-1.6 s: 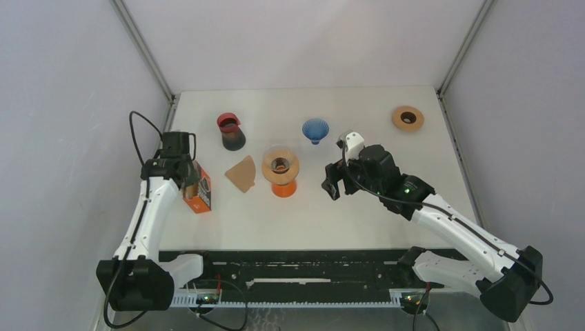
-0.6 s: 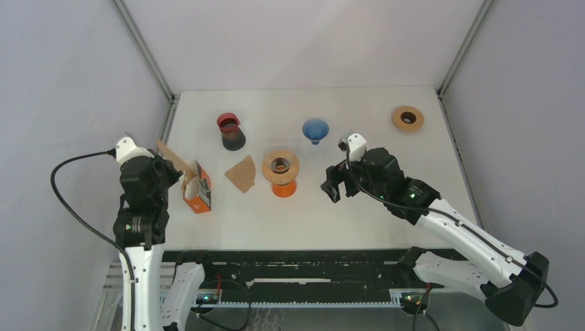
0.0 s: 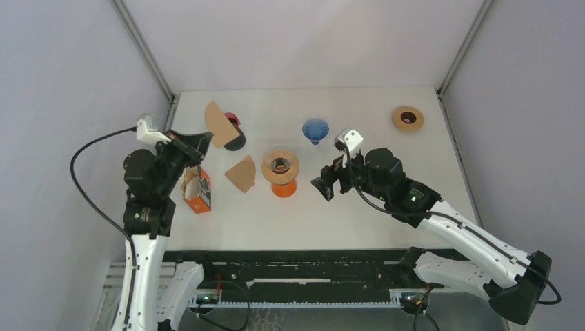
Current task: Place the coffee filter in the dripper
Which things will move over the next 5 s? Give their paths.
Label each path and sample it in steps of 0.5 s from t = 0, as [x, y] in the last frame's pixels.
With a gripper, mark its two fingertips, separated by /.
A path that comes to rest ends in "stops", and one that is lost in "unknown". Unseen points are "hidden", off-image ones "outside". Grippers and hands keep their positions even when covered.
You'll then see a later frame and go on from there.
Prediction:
brown paper coffee filter: [220, 125] [243, 129] [263, 133] [267, 137] [264, 141] stops
robot's left gripper: [211, 133]/[211, 133] [240, 134]/[240, 134] [251, 139]/[251, 139] [258, 143]/[258, 143] [256, 144]/[256, 144] [233, 146]/[242, 141] [238, 149]/[252, 143] [251, 146]/[262, 140] stops
robot's right gripper: [312, 181]/[332, 162] [296, 172]/[312, 149] [276, 170]/[286, 142] [267, 160]/[275, 140] [271, 147]/[271, 147] [275, 143]/[275, 143] stops

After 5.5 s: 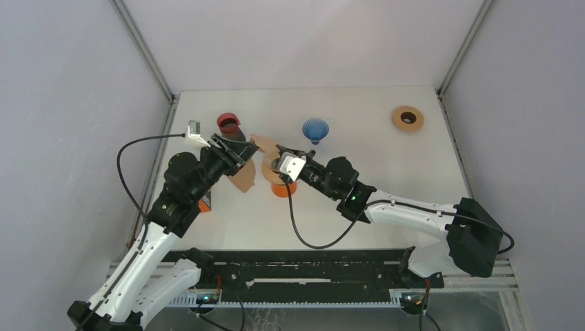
brown paper coffee filter: [266, 144] [265, 146] [264, 148] [262, 146] [264, 138] [268, 139] hidden hidden [310, 131] [303, 132] [288, 138]
robot's left gripper: [253, 148]/[259, 143] [256, 155]/[261, 148] [258, 151]/[261, 147] [259, 149]/[259, 149] [261, 138]/[261, 138] [267, 145]/[267, 145] [273, 148]/[273, 148] [275, 145]/[275, 145] [276, 143]/[276, 143] [278, 140]/[278, 140] [275, 145]/[275, 145]
robot's right gripper: [276, 146]/[276, 146] [276, 146]/[276, 146] [276, 148]/[276, 148] [272, 156]/[276, 148] [279, 168]/[293, 144] [289, 148]/[308, 130] [292, 137]/[311, 128] [287, 139]/[304, 133] [286, 140]/[303, 136] [288, 140]/[302, 136] [282, 142]/[299, 137]

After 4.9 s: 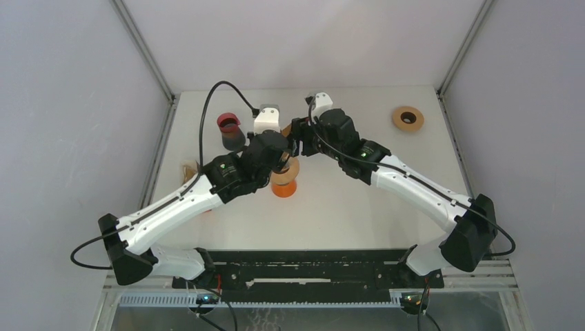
brown paper coffee filter: [289, 137] [281, 144] [280, 143] [279, 144] [279, 146] [280, 149] [280, 151] [280, 154] stops
robot's left gripper: [275, 145]/[275, 145] [273, 144]/[273, 144] [273, 147]/[273, 147] [269, 149]/[269, 149] [269, 159]/[269, 159] [267, 159]/[269, 159] [259, 160]/[268, 160] [258, 162]/[268, 161] [260, 163]/[270, 163] [258, 161]/[271, 160] [257, 158]/[269, 156]
robot's right gripper: [283, 142]/[299, 137] [281, 149]/[299, 143] [285, 149]/[297, 144] [285, 147]/[290, 145] [289, 147]/[293, 145] [288, 149]/[297, 144] [287, 151]/[299, 145] [287, 155]/[300, 148] stops

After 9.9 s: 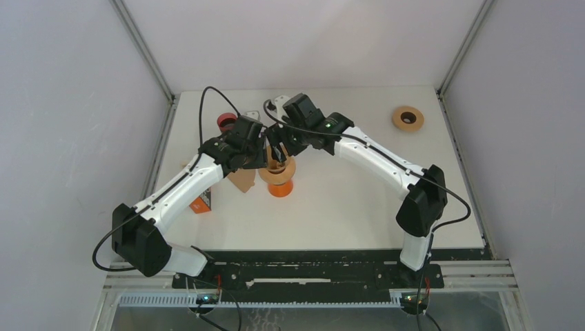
robot's right gripper: [273, 157]/[290, 146] [279, 165]/[295, 154] [283, 163]/[299, 153] [283, 163]/[299, 153] [283, 163]/[299, 153] [283, 163]/[299, 153] [282, 163]/[298, 153] [279, 161]/[295, 151] [278, 161]/[294, 150] [277, 160]/[294, 149] [282, 163]/[298, 152]

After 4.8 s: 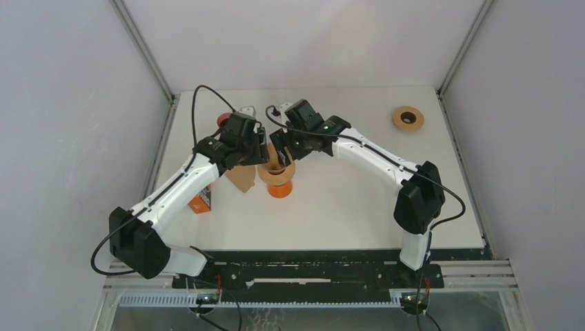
robot's left gripper: [253, 158]/[268, 156] [252, 162]/[267, 160] [252, 162]/[267, 160] [252, 162]/[266, 160] [252, 162]/[267, 160] [252, 162]/[267, 160] [250, 161]/[267, 159] [245, 158]/[266, 155] [218, 147]/[241, 138] [206, 140]/[221, 126] [214, 131]/[221, 120]
robot's right gripper: [280, 161]/[297, 151] [282, 162]/[298, 152] [280, 163]/[296, 153] [280, 161]/[296, 150] [283, 163]/[299, 153] [281, 155]/[298, 144] [289, 158]/[305, 148] [294, 157]/[311, 146] [319, 167]/[337, 156] [339, 165]/[360, 156] [343, 165]/[363, 157]

